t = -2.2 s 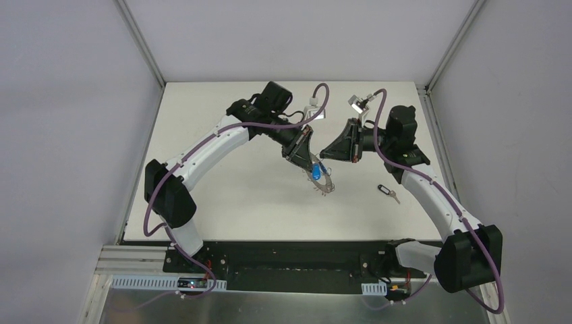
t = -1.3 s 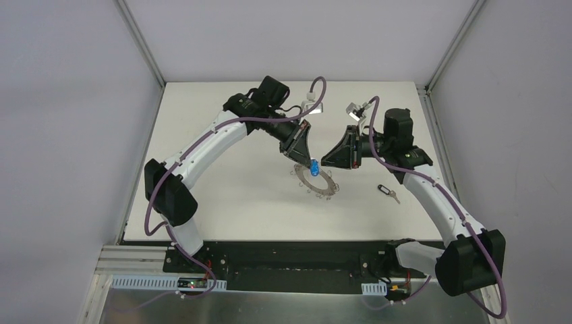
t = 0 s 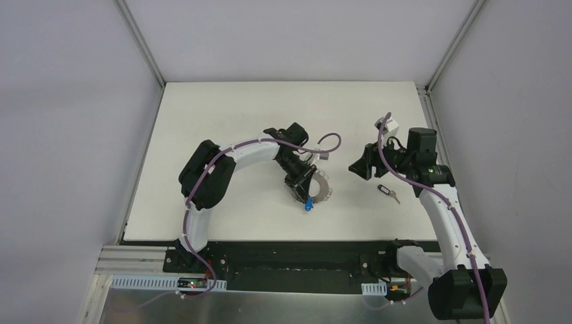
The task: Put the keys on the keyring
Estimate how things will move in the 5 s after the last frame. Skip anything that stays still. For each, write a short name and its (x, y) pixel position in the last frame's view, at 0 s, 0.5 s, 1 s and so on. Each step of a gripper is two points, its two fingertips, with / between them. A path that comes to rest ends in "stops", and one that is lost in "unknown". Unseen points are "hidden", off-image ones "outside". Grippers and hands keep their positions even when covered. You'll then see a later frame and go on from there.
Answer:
large flat metal keyring with small loops: (311, 185) (307, 183) (305, 183) (305, 183) (305, 183) (306, 180) (306, 172) (302, 170) (309, 173) stops
key with blue tag: (308, 204) (315, 203) (316, 203) (316, 203) (316, 203) (315, 199) (309, 188) (304, 186) (308, 195) (305, 192) (307, 191)
robot's left gripper: (308, 199)/(308, 200) (298, 195)/(306, 202) (265, 175)/(274, 187) (261, 173)/(269, 186) (258, 172)/(267, 184) (258, 170)/(267, 181) (280, 146)/(284, 157) (307, 146)/(307, 156) (309, 153)/(309, 159) (310, 154)/(309, 161) (312, 152)/(312, 157)
robot's right gripper: (350, 167)/(361, 160) (348, 179)/(358, 171) (325, 194)/(332, 186) (324, 195)/(330, 190) (323, 191)/(326, 189) (325, 186)/(325, 186) (320, 156)/(320, 156) (313, 156)/(313, 156) (311, 154)/(311, 154) (313, 152)/(313, 152) (313, 149)/(313, 149)

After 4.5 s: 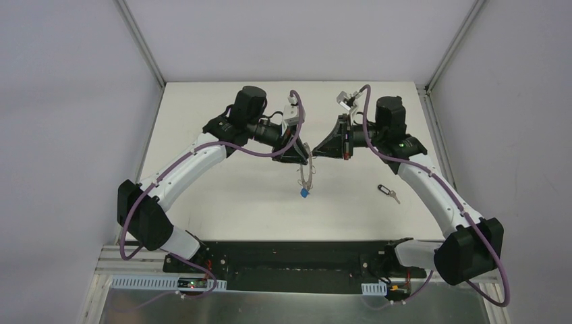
large flat metal keyring with small loops: (307, 167) (310, 170) (309, 168) (312, 168) (307, 167) (306, 182) (305, 192) stops
key with blue tag: (305, 192) (307, 191) (306, 191) (313, 192) (326, 185) hidden hidden hidden hidden hidden hidden
robot's left gripper: (310, 154)/(309, 161) (312, 152)/(312, 157) (314, 151)/(314, 153) (315, 150)/(315, 151) (311, 149)/(311, 150) (307, 156)/(307, 158) (275, 167)/(278, 174) (240, 155)/(251, 169) stops
robot's right gripper: (313, 152)/(313, 152) (313, 149)/(313, 149) (314, 149)/(314, 149) (314, 147)/(314, 147) (316, 154)/(316, 153) (316, 156)/(316, 154) (317, 188)/(320, 182) (316, 206)/(319, 198) (318, 211)/(321, 205) (317, 210)/(319, 206) (314, 204)/(316, 200)

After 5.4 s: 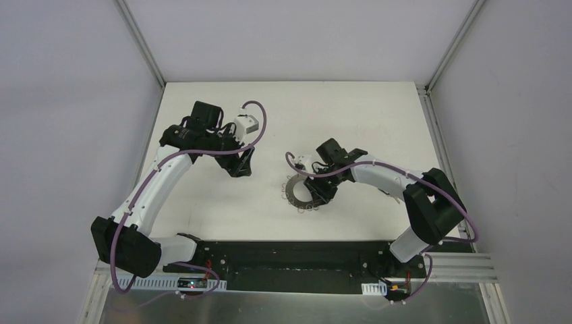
large flat metal keyring with small loops: (303, 192) (303, 192) (303, 192) (304, 192) (303, 187) (305, 182) (309, 185) (310, 186) (308, 183) stops
robot's left gripper: (240, 157)/(251, 172) (239, 157)/(251, 172) (239, 158)/(250, 173) (239, 158)/(250, 173) (244, 153)/(254, 167) (275, 150)/(278, 159) (304, 158)/(304, 168) (310, 162)/(309, 171) (311, 164)/(311, 168) stops
robot's right gripper: (314, 205)/(317, 201) (308, 207)/(310, 202) (307, 207)/(308, 205) (308, 207)/(308, 207) (309, 195)/(309, 195) (313, 182)/(313, 182) (310, 169)/(310, 169) (309, 166)/(309, 166) (310, 164)/(310, 164) (311, 162)/(311, 162) (317, 157)/(320, 149)

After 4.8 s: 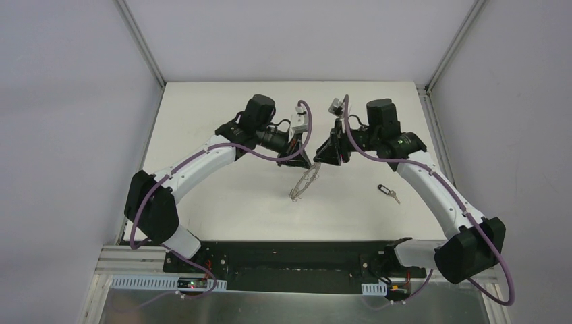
large flat metal keyring with small loops: (305, 180) (311, 180) (315, 178) (315, 182) (314, 183) (313, 183) (310, 186) (298, 185) (287, 185) stops
robot's left gripper: (313, 164)/(313, 165) (318, 159)/(318, 160) (320, 156)/(320, 157) (318, 158)/(318, 160) (314, 162)/(313, 167) (317, 164)/(317, 167) (314, 166)/(314, 168) (294, 167)/(295, 168) (289, 168)/(289, 170) stops
robot's right gripper: (314, 158)/(316, 153) (318, 162)/(320, 154) (318, 161)/(318, 159) (318, 163)/(318, 163) (315, 169)/(315, 169) (315, 169)/(315, 169) (318, 168)/(321, 160) (357, 166)/(369, 160) (377, 191)/(388, 186) (385, 198)/(393, 190) (389, 194)/(392, 190)

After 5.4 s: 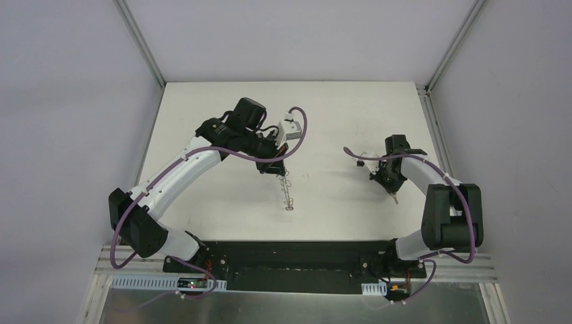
large flat metal keyring with small loops: (285, 187) (288, 188) (291, 187) (290, 192) (288, 192) (286, 189) (285, 189) (283, 191) (283, 192) (288, 189) (298, 184)
key with black tag: (391, 193) (358, 181) (323, 168) hidden hidden hidden hidden (294, 181) (293, 181) (296, 178) (303, 173)
robot's left gripper: (286, 171)/(287, 172) (287, 169)/(288, 171) (294, 168)/(294, 170) (293, 171)/(292, 173) (289, 172)/(288, 174) (289, 173)/(288, 175) (289, 176)/(288, 178) (289, 176)/(288, 178) (288, 175)/(288, 177) (291, 172)/(291, 175) (299, 166)/(299, 167)
robot's right gripper: (389, 191)/(389, 191) (370, 174)/(370, 174) (326, 158)/(326, 158) (303, 167)/(303, 167) (298, 174)/(298, 174) (296, 177)/(296, 177) (295, 177)/(295, 177) (294, 179)/(294, 179) (293, 179)/(293, 179) (292, 178)/(292, 178) (307, 171)/(307, 164)

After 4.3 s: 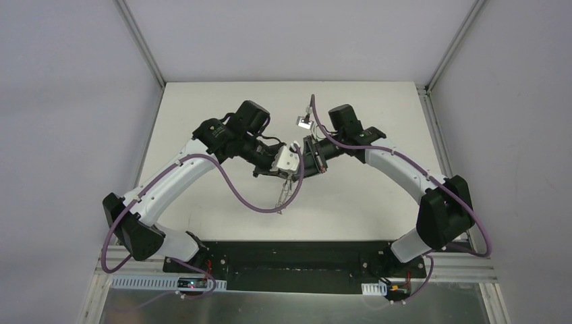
large flat metal keyring with small loops: (285, 191) (295, 184) (302, 184) (302, 181) (301, 182) (304, 183) (301, 187) (306, 178) (313, 168) (313, 170) (311, 173)
key with black tag: (294, 181) (301, 172) (307, 173) (309, 173) (308, 172) (309, 174) (308, 176) (311, 168) (317, 158) stops
robot's left gripper: (289, 175)/(289, 177) (295, 168)/(295, 170) (306, 161)/(306, 162) (308, 158)/(308, 159) (306, 158)/(306, 161) (309, 153)/(308, 162) (308, 160)/(308, 165) (310, 159)/(310, 160) (316, 142)/(316, 143) stops
robot's right gripper: (292, 179)/(292, 179) (304, 173)/(304, 167) (307, 168)/(308, 162) (307, 165)/(308, 162) (308, 164)/(308, 164) (307, 169)/(307, 169) (307, 169)/(307, 169) (308, 167)/(308, 165) (322, 152)/(325, 145) (319, 150)/(320, 146) (317, 150)/(317, 150)

